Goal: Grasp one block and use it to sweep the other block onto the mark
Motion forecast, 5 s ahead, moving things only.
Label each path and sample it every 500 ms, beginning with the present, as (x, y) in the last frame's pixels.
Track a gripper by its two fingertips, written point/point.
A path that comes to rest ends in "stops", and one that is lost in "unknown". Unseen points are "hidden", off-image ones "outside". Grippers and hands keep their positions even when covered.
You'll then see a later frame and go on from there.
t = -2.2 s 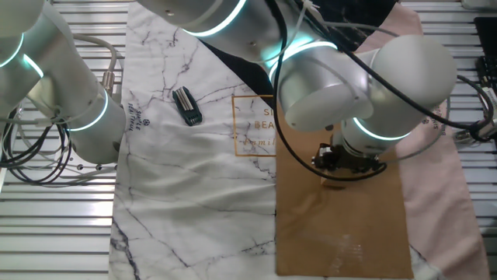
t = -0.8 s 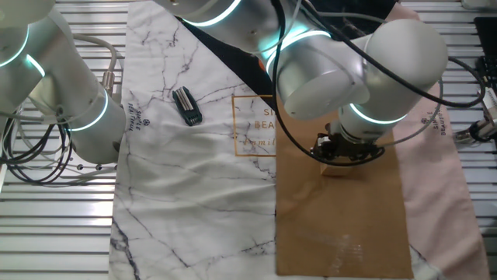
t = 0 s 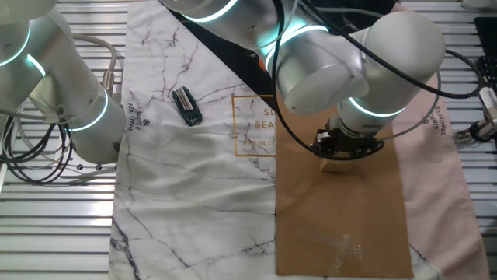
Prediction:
wooden block: (334, 160) (334, 159) (334, 159) (334, 157) (334, 156) (335, 154) (333, 152) stops
black gripper: (320, 152)/(349, 153) (320, 151)/(349, 152) (320, 149)/(349, 151) (320, 149)/(349, 150) (320, 147)/(349, 148) (321, 146)/(350, 147) (319, 143)/(349, 145) (319, 142)/(349, 143) stops

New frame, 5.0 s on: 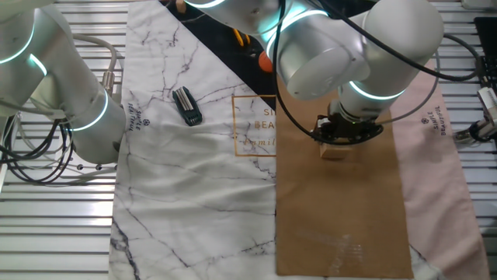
black gripper: (320, 138)/(349, 140) (320, 138)/(350, 140) (321, 138)/(350, 139) (321, 137)/(350, 139) (321, 137)/(351, 138) (322, 136)/(351, 138) (322, 136)/(351, 138) (322, 136)/(351, 138) (321, 137)/(352, 138) (319, 136)/(354, 138) (315, 135)/(359, 138)

